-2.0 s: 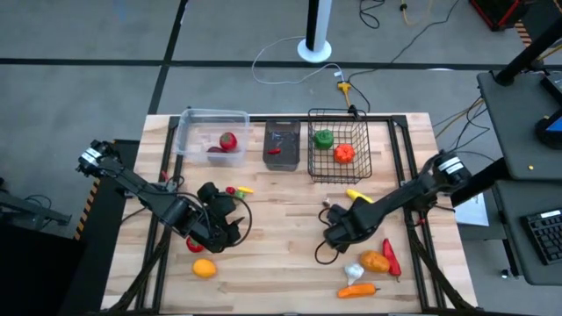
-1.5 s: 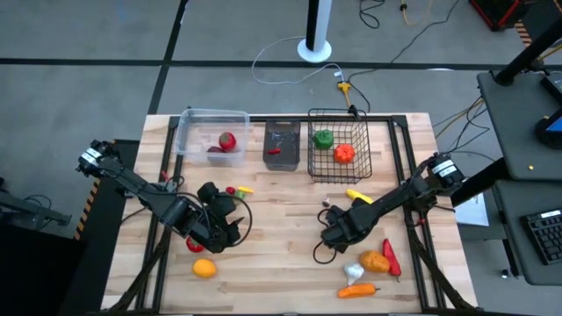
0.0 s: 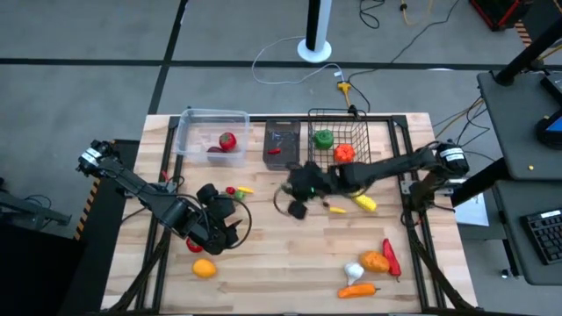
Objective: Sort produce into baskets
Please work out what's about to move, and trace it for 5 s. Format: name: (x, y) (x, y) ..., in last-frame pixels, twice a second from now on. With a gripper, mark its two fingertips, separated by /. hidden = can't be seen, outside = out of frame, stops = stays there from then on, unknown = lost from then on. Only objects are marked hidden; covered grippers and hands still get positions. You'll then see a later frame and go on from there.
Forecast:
small dark green chili: (287, 189) (276, 154) (277, 136) (278, 142) stops
robot's left gripper: (232, 201)/(241, 220) (225, 203)/(233, 221) (222, 204)/(231, 222) (222, 204)/(231, 223) (220, 205)/(227, 224) (217, 197)/(223, 215) (219, 192)/(226, 209) (220, 191)/(227, 208) (221, 191)/(228, 206) (223, 194)/(227, 204) (224, 197)/(227, 206)
robot's right gripper: (286, 190)/(286, 190) (275, 143)/(276, 143) (276, 140)/(277, 139) (275, 141)/(278, 138) (275, 152)/(277, 148) (276, 166)/(278, 161) stops

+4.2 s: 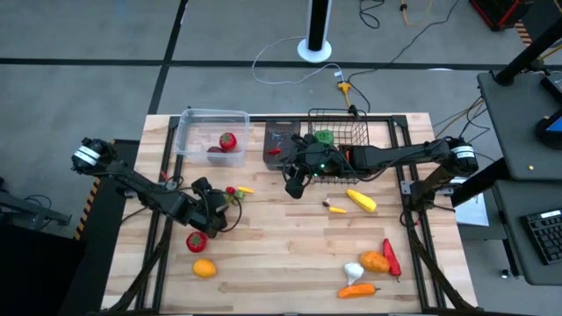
green lime: (225, 198) (227, 198) (230, 198) (224, 173) hidden hidden hidden hidden hidden (201, 138) hidden
robot's left gripper: (222, 192)/(228, 206) (223, 195)/(227, 203) (224, 197)/(228, 206) (222, 168)/(227, 178) (204, 137)/(211, 146) (200, 132)/(207, 138) (203, 128)/(209, 134) (203, 128)/(209, 135) (202, 128)/(210, 136) (202, 127)/(210, 135) (205, 125)/(214, 133)
robot's right gripper: (278, 167)/(280, 162) (278, 167)/(280, 162) (280, 170)/(282, 165) (295, 176)/(296, 172) (304, 181)/(305, 176) stops

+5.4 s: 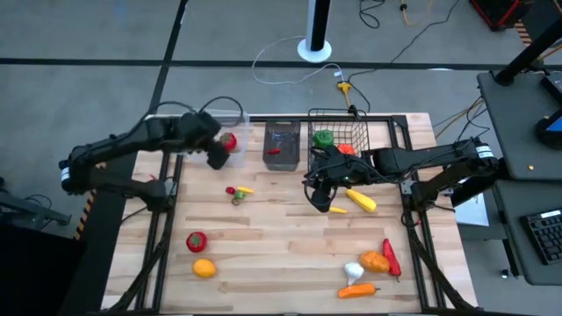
small yellow chili: (337, 210) (337, 210) hidden hidden hidden hidden hidden hidden hidden hidden (297, 227)
robot's left gripper: (214, 135)/(222, 144) (225, 168)/(231, 180) (231, 194)/(236, 207) (233, 197)/(239, 210) (234, 198)/(239, 211) (235, 195)/(241, 208) (237, 196)/(242, 209) (239, 197)/(244, 211) (244, 202)/(249, 216) (269, 235)/(268, 251) (275, 224)/(274, 239)
robot's right gripper: (303, 182)/(304, 178) (309, 204)/(310, 200) (325, 221)/(327, 217) (347, 224)/(348, 220) (340, 221)/(342, 213) (336, 215)/(339, 206) (336, 215)/(338, 207) (336, 215)/(337, 208) (337, 213)/(337, 213) (320, 222)/(320, 222) (290, 230)/(290, 229)

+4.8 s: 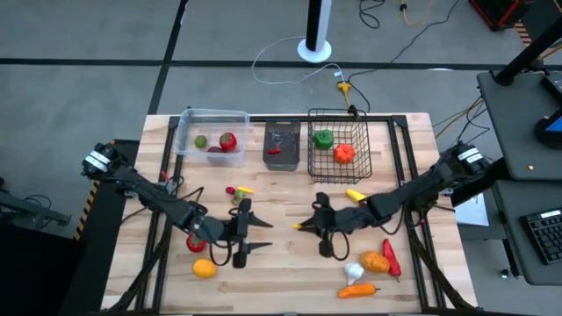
small yellow chili: (301, 226) (290, 228) (285, 226) (284, 224) (283, 222) (280, 207) (278, 186) hidden hidden (283, 155) (283, 155)
robot's left gripper: (273, 229)/(272, 244) (277, 219)/(276, 234) (278, 218)/(278, 233) (281, 216)/(281, 229) (281, 220)/(281, 222) (282, 214)/(282, 215) (282, 161)/(282, 162) (282, 142)/(282, 143) (283, 139)/(284, 140) (282, 136)/(285, 143) (286, 151)/(289, 160)
robot's right gripper: (298, 228)/(298, 228) (286, 229)/(286, 229) (281, 227)/(281, 226) (280, 225)/(280, 224) (280, 225)/(280, 223) (285, 222)/(285, 212) (296, 209)/(298, 199) (297, 209)/(299, 200) stops

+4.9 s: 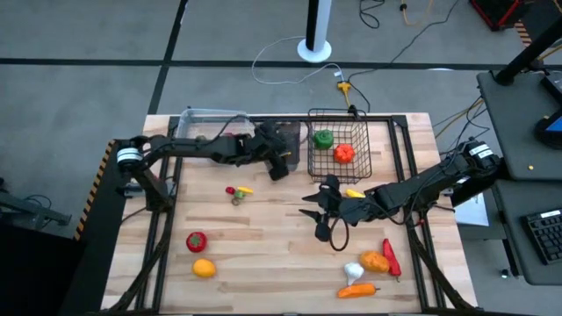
robot's left gripper: (285, 144)/(288, 153) (282, 182)/(283, 192) (270, 216)/(271, 228) (253, 233)/(254, 245) (250, 233)/(251, 246) (249, 230)/(251, 242) (249, 228)/(251, 240) (249, 226)/(251, 239) stops
robot's right gripper: (300, 209)/(302, 200) (308, 226)/(310, 218) (323, 233)/(326, 224) (351, 251)/(352, 242) (363, 261)/(365, 248) (378, 269)/(381, 247) (375, 276)/(379, 255) (376, 271)/(380, 250) (375, 269)/(378, 252) (376, 265)/(380, 250) (350, 236)/(354, 221)

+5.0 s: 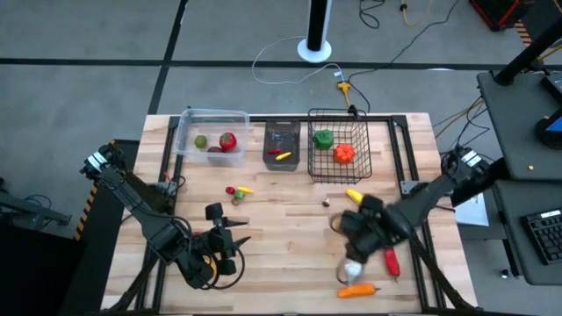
orange-brown potato: hidden hidden (327, 154) (326, 155) (328, 157) (331, 162) (328, 162) (325, 162) stops
robot's right gripper: (350, 236)/(354, 221) (324, 176)/(334, 164) (324, 154)/(336, 147) (326, 159)/(339, 151) (329, 166)/(336, 154) (331, 170)/(334, 157) (327, 168)/(328, 154) (325, 170)/(326, 156) (324, 170)/(326, 155) (323, 169)/(326, 153) (323, 165)/(326, 148)

